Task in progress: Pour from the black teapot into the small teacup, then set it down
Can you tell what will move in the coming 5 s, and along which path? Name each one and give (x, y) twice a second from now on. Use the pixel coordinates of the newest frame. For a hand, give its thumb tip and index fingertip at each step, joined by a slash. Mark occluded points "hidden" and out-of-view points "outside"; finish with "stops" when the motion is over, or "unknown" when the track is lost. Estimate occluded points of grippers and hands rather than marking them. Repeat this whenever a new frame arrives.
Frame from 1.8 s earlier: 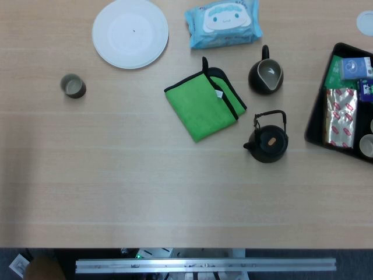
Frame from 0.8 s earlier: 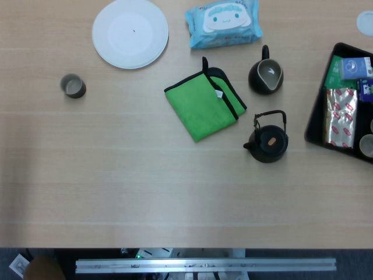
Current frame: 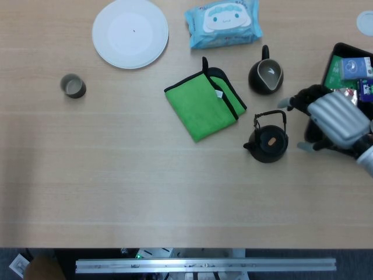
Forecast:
black teapot: (268, 141) (268, 141) (268, 141) (268, 141) (268, 141) (268, 143) (269, 146) (270, 149) stops
right robot hand: (298, 145)/(278, 106) (277, 141)/(256, 106) (263, 139)/(242, 106) (263, 141)/(242, 108) (268, 144)/(247, 111) (272, 147)/(251, 113) (274, 153)/(253, 117) (285, 170)/(262, 134) (287, 178)/(265, 147) (288, 186)/(268, 160) (289, 191)/(271, 166)

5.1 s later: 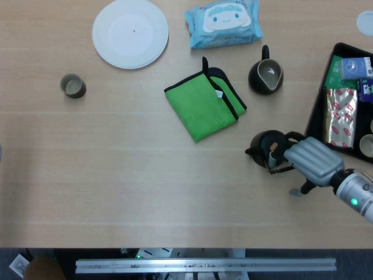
black teapot: (271, 150) (271, 150) (272, 152) (275, 156) (276, 156) (276, 155) (274, 155) (274, 155) (263, 150) (267, 137) (272, 134)
right robot hand: (290, 192)/(272, 167) (290, 197)/(273, 172) (292, 198)/(276, 175) (296, 200)/(282, 179) (297, 202)/(287, 185) (286, 190)/(291, 180) (272, 174)/(286, 164) (270, 172)/(286, 160) (268, 163)/(287, 151) (264, 149)/(290, 139) (265, 135)/(294, 132)

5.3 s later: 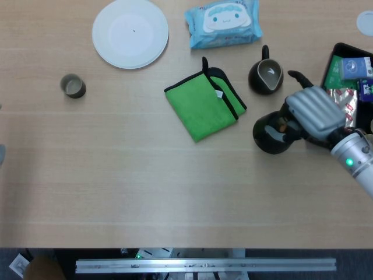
black teapot: (274, 132) (283, 123) (295, 116) (303, 112) (306, 111) (308, 111) (309, 112) (311, 113) stops
left robot hand: (2, 145)/(1, 106) (15, 134)/(18, 95) (41, 115)/(48, 76) (60, 97)/(66, 58) (61, 93)/(60, 51) (65, 97)/(66, 57) (69, 98)/(71, 61) (75, 100)/(77, 67) (77, 99)/(78, 70) (77, 98)/(78, 73) (78, 98)/(78, 74)
right robot hand: (266, 127)/(296, 128) (275, 119)/(304, 122) (287, 112)/(316, 117) (296, 106)/(326, 113) (299, 105)/(329, 111) (301, 105)/(331, 112) (303, 106)/(333, 113) stops

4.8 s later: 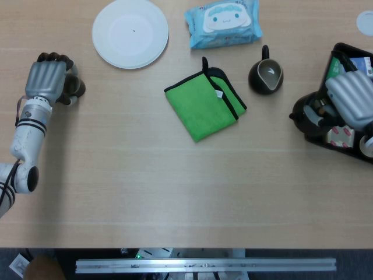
black teapot: (312, 113) (314, 114) (314, 114) (312, 115) (313, 116) (315, 116) (318, 117) (318, 116) (316, 115) (296, 114) (262, 114)
small dark teacup: (72, 86) (78, 87) (80, 87) (107, 100) (136, 116) (158, 131) (166, 135) (163, 130) stops
left robot hand: (76, 97)/(76, 74) (80, 99)/(81, 75) (82, 100)/(85, 76) (107, 113)/(112, 89) (133, 128)/(143, 104) (154, 143)/(167, 120) (163, 147)/(175, 124) (161, 143)/(175, 117) (159, 141)/(180, 99) (134, 124)/(151, 75) (91, 109)/(100, 55)
right robot hand: (305, 107)/(335, 114) (307, 107)/(336, 115) (308, 107)/(337, 115) (305, 108)/(335, 116) (307, 110)/(337, 117) (308, 110)/(339, 117) (311, 110)/(342, 117) (312, 109)/(342, 117) (309, 109)/(339, 116) (286, 109)/(315, 114) (249, 111)/(277, 114)

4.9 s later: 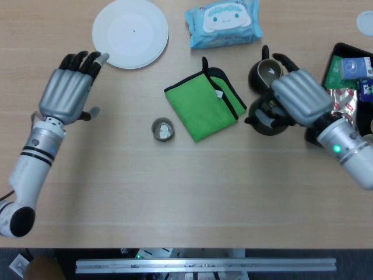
black teapot: (269, 114) (234, 112) (210, 108) (196, 105) (185, 105) (177, 103) (175, 103) (176, 102) (177, 102) (178, 105) (182, 108)
left robot hand: (97, 108)/(108, 55) (66, 109)/(71, 53) (58, 111)/(60, 55) (54, 111)/(55, 54) (52, 111)/(51, 53) (50, 111)/(47, 54) (51, 112)/(48, 54) (53, 112)/(51, 54) (54, 112)/(52, 54) (54, 113)/(52, 55) (57, 114)/(55, 56)
right robot hand: (256, 111)/(285, 114) (218, 111)/(243, 113) (191, 111)/(214, 111) (176, 108)/(199, 108) (165, 111)/(185, 108) (157, 113)/(175, 107) (156, 113)/(174, 107) (159, 111)/(176, 105) (160, 111)/(176, 105) (160, 114)/(178, 108) (164, 116)/(183, 111)

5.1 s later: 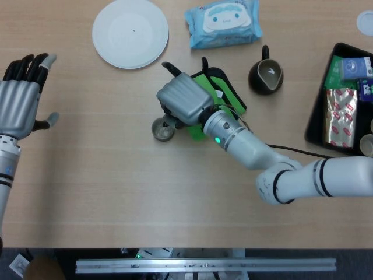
black teapot: (182, 108) (188, 111) (209, 119) (239, 130) (257, 134) (263, 137) (261, 140) (261, 140) (262, 138) (259, 137) (254, 135)
left robot hand: (57, 114)/(55, 56) (61, 114)/(61, 57) (66, 113)/(68, 57) (71, 113)/(73, 57) (74, 115)/(77, 60) (77, 116)/(80, 62) (79, 116)/(83, 62) stops
right robot hand: (164, 116)/(184, 111) (169, 117)/(190, 115) (192, 123)/(215, 123) (224, 134)/(247, 134) (243, 138)/(266, 139) (249, 140)/(271, 142) (249, 141)/(271, 143) (249, 141)/(270, 143) (252, 138)/(273, 140) (250, 140)/(268, 140) (246, 148)/(267, 139)

